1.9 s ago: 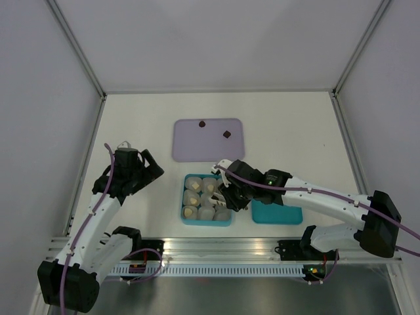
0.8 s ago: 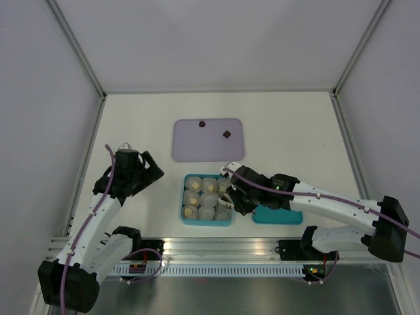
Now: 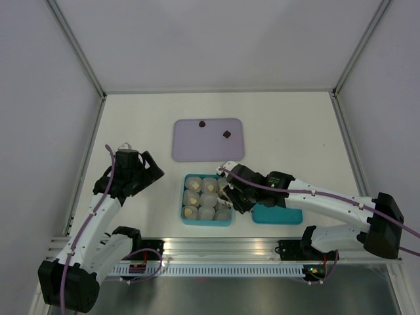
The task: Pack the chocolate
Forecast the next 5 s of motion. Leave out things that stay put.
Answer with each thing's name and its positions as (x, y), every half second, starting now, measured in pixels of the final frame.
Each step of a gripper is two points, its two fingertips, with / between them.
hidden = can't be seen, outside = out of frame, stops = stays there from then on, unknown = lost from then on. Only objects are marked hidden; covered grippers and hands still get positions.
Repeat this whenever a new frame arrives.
square dark chocolate: (227, 135) (227, 135) (227, 135) (227, 135) (227, 135) hidden (227, 135) (227, 135) (227, 135) (230, 136) (211, 177)
metal tongs with white tips: (236, 205) (236, 205) (234, 204) (234, 204) (231, 191) (236, 151) (238, 142) (233, 139) (236, 143) (239, 143) (224, 183)
robot's right gripper: (235, 207)/(240, 203) (236, 208)/(241, 203) (234, 206)/(239, 201) (233, 207)/(239, 201) (230, 195)/(236, 189) (234, 153)/(241, 149) (238, 145)/(246, 140) (233, 142)/(239, 137) (236, 146)/(242, 142) (239, 145)/(243, 143) (223, 185)/(226, 180)

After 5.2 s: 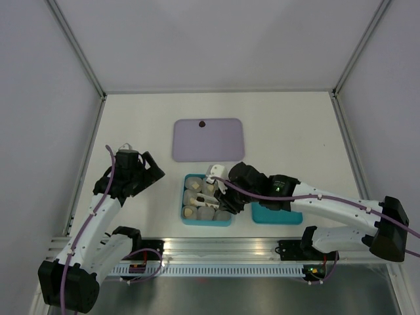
square dark chocolate: (200, 199) (205, 210) (207, 211) (208, 213) (209, 216) stops
metal tongs with white tips: (217, 204) (221, 214) (224, 215) (224, 215) (218, 207) (209, 178) (209, 134) (208, 132) (208, 133) (216, 137) (224, 171)
robot's right gripper: (220, 207)/(222, 202) (223, 217)/(225, 212) (224, 217)/(227, 212) (224, 218)/(227, 211) (223, 218)/(226, 210) (212, 167)/(217, 161) (208, 135)/(214, 131) (207, 135)/(213, 131) (208, 135)/(215, 132) (212, 137)/(217, 135) (221, 160)/(226, 157)

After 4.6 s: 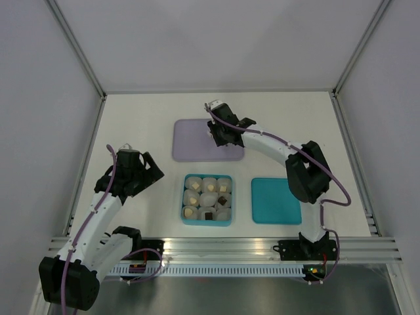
round dark chocolate: hidden hidden (215, 207) (220, 214) (220, 216) stops
metal tongs with white tips: (220, 139) (225, 183) (230, 214) (234, 222) (234, 216) (237, 200) (262, 146) (272, 132) stops
robot's right gripper: (218, 140)/(222, 138) (226, 177)/(231, 174) (231, 224)/(235, 220) (236, 224)/(240, 220) (235, 223)/(239, 219) (233, 204)/(237, 201) (261, 148)/(266, 148) (265, 134)/(281, 134) (287, 164)/(308, 170) (292, 191)/(305, 199) (293, 192)/(293, 192)

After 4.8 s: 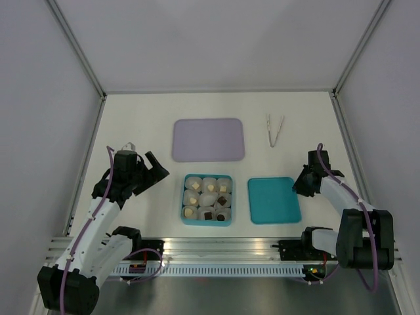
teal square lid: (274, 200) (270, 182) (266, 164) (249, 165) (232, 164) (217, 161) (208, 160) (211, 162) (232, 152) (213, 168) (206, 182)
robot's left gripper: (150, 184)/(167, 172) (154, 183)/(172, 173) (186, 175)/(199, 171) (219, 169)/(229, 169) (219, 162)/(220, 162) (195, 147)/(196, 146) (193, 161)/(194, 160) (184, 170)/(199, 152) (163, 152)/(181, 138) (162, 172)/(183, 160) (162, 188)/(182, 177)
robot's right gripper: (293, 190)/(296, 191) (294, 191)/(294, 191) (294, 163)/(294, 163) (268, 163)/(268, 163) (252, 168)/(268, 161) (216, 202)/(225, 176) (211, 177)/(219, 160) (212, 172)/(213, 171) (233, 164)/(234, 164) (218, 175)/(218, 175) (213, 184)/(213, 184)

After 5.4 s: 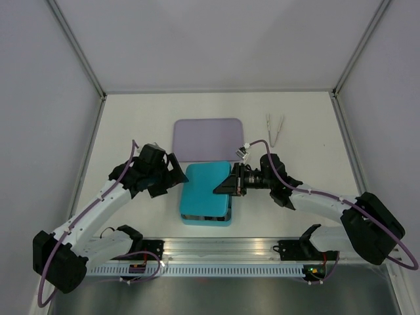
teal square lid: (205, 190) (207, 196) (210, 195) (212, 194) (211, 194) (211, 194) (208, 194) (206, 195) (205, 196) (205, 198) (203, 203)
robot's left gripper: (167, 190)/(187, 180) (170, 192)/(189, 181) (170, 192)/(190, 182) (172, 188)/(192, 179) (173, 189)/(193, 180) (175, 190)/(195, 181) (177, 196)/(195, 188) (179, 199)/(194, 192) (172, 203)/(190, 195) (169, 214)/(187, 205) (170, 215)/(187, 206)
robot's right gripper: (214, 192)/(214, 192) (217, 197)/(217, 197) (220, 194)/(222, 196) (228, 189)/(231, 192) (234, 190)/(238, 191) (235, 189)/(238, 190) (231, 194)/(233, 194) (229, 199)/(233, 199) (225, 181)/(233, 179) (215, 176)/(224, 174) (212, 181)/(220, 179)

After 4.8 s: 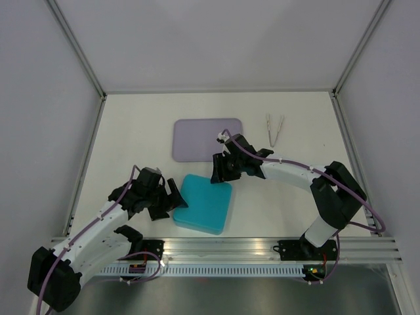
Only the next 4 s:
robot's left gripper: (169, 215)/(187, 205) (173, 215)/(187, 206) (179, 210)/(185, 206) (175, 205)/(179, 203) (182, 183)/(186, 181) (184, 190)/(188, 188) (180, 202)/(183, 201) (172, 204)/(180, 199) (144, 170)/(165, 159)
robot's right gripper: (212, 182)/(220, 180) (212, 174)/(221, 171) (210, 186)/(213, 185) (214, 182)/(216, 181) (220, 203)/(222, 202) (223, 205)/(225, 204) (208, 184)/(209, 184) (206, 183)/(209, 182) (253, 141)/(276, 146)

